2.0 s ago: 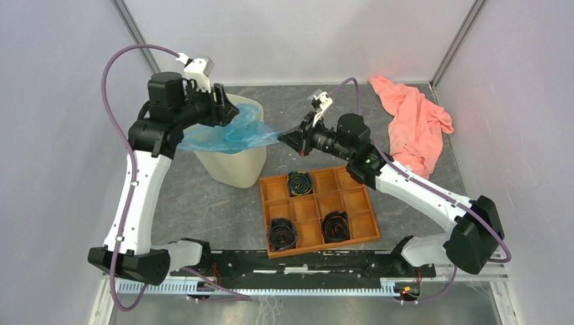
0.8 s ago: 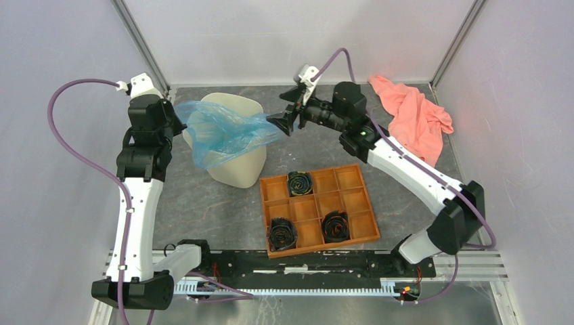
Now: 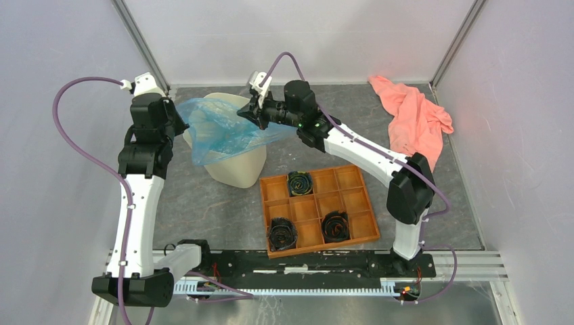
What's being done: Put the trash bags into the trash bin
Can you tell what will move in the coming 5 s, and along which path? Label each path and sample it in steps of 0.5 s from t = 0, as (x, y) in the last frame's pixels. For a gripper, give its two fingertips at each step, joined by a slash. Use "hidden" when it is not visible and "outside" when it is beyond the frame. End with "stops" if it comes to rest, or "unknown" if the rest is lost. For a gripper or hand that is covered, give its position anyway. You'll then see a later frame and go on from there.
blue plastic trash bag: (229, 130) (233, 118) (226, 117) (227, 120) stops
robot's left gripper: (175, 116)/(176, 116) (181, 108)/(182, 108) (172, 98)/(172, 98) (180, 112)/(181, 112) (179, 127)/(180, 126) (181, 131)/(184, 129) (182, 131)/(185, 130) (182, 131)/(185, 129) (181, 132)/(184, 130) (168, 141)/(188, 127) (161, 138)/(182, 121)
robot's right gripper: (238, 112)/(238, 112) (251, 86)/(251, 86) (250, 85)/(251, 85) (253, 94)/(260, 89) (270, 84)/(289, 70) (231, 124)/(232, 97) (221, 122)/(221, 110) (227, 129)/(227, 129) (227, 159)/(227, 159) (232, 161)/(232, 161) (232, 160)/(233, 158)

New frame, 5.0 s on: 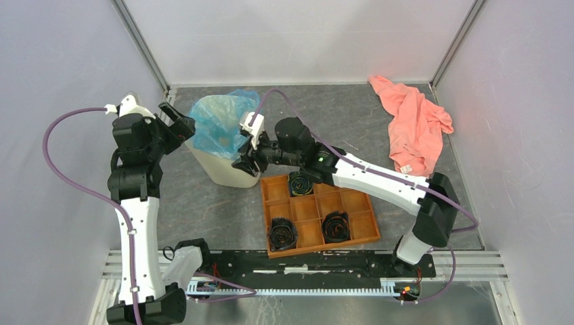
robot's left gripper: (170, 135)/(192, 120) (184, 131)/(203, 121) (193, 131)/(199, 129) (190, 137)/(190, 137) (194, 163)/(194, 163) (202, 171)/(202, 171) (210, 177)/(210, 177) (205, 173)/(205, 173) (165, 154)/(182, 140) (189, 109)/(210, 98) (179, 107)/(203, 97)
robot's right gripper: (233, 163)/(239, 150) (251, 111)/(274, 106) (253, 111)/(260, 111) (266, 117)/(266, 117) (271, 115)/(271, 115) (267, 125)/(267, 125) (273, 131)/(273, 131) (265, 129)/(269, 127) (269, 126)/(281, 118) (262, 107)/(275, 93) (257, 91)/(261, 88)

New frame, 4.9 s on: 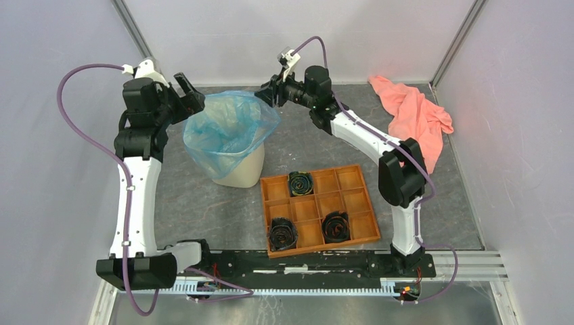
robot's left gripper: (179, 106)/(202, 96) (175, 116)/(199, 104) (175, 120)/(189, 105) (168, 131)/(182, 115) (164, 143)/(179, 126) (170, 145)/(185, 128) (185, 161)/(199, 145) (178, 156)/(191, 138) (196, 160)/(199, 148) (209, 166)/(210, 153) (204, 163)/(207, 148)
robot's right gripper: (256, 93)/(262, 87) (261, 93)/(261, 93) (260, 102)/(260, 102) (260, 100)/(269, 96) (285, 129)/(295, 123) (259, 147)/(264, 145) (268, 125)/(275, 125) (283, 119)/(293, 116) (274, 119)/(277, 119) (268, 139)/(270, 138) (272, 138)/(272, 138)

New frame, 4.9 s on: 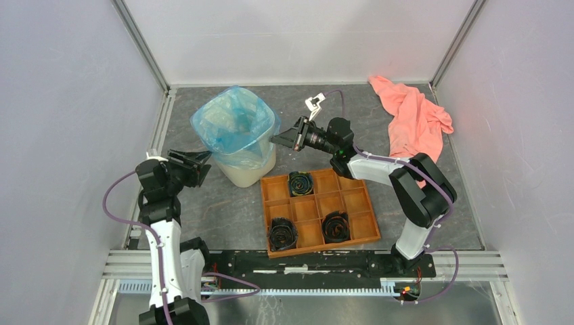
robot's left gripper: (209, 164)/(210, 152) (194, 155)/(197, 142) (179, 135)/(181, 120) (192, 128)/(193, 119) (193, 121)/(193, 119) (189, 119)/(189, 119) (186, 121)/(186, 121) (198, 141)/(198, 141) (201, 148)/(201, 148) (182, 152)/(187, 145) (226, 107)/(242, 103)
robot's right gripper: (270, 139)/(271, 139) (273, 134)/(273, 134) (272, 130)/(272, 130) (271, 130)/(271, 130) (272, 130)/(272, 130) (271, 129)/(271, 129) (271, 129)/(271, 129) (271, 131)/(271, 131) (273, 137)/(273, 137) (277, 144)/(283, 142) (282, 140)/(293, 134)

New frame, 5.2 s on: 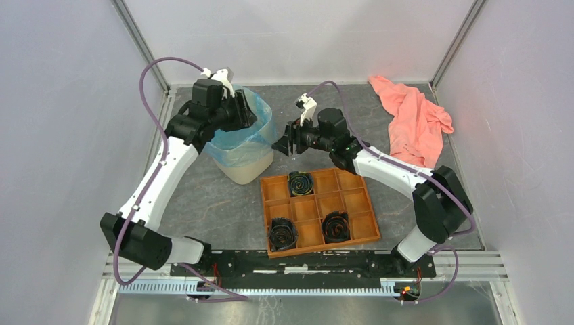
blue plastic trash bag: (238, 127) (237, 128) (237, 131) (236, 131) (235, 129) (235, 129) (228, 124) (200, 105) (181, 92) stops
cream trash bin: (237, 136) (237, 137) (236, 141) (235, 140) (235, 138) (235, 138) (228, 134) (203, 118) (187, 102) stops
robot's left gripper: (241, 120)/(255, 117) (238, 149)/(252, 147) (229, 120)/(244, 116) (224, 117)/(246, 113) (217, 106)/(244, 102) (221, 115)/(246, 115) (228, 113)/(253, 117) (231, 121)/(257, 123) (229, 121)/(255, 123) (218, 115)/(244, 116) (202, 103)/(227, 99)
robot's right gripper: (273, 146)/(283, 139) (266, 148)/(273, 145) (268, 149)/(275, 145) (269, 151)/(277, 147) (267, 151)/(276, 146) (274, 152)/(289, 144) (258, 157)/(274, 150) (223, 134)/(241, 132) (224, 133)/(242, 131) (295, 120)/(322, 110) (367, 120)/(401, 108)

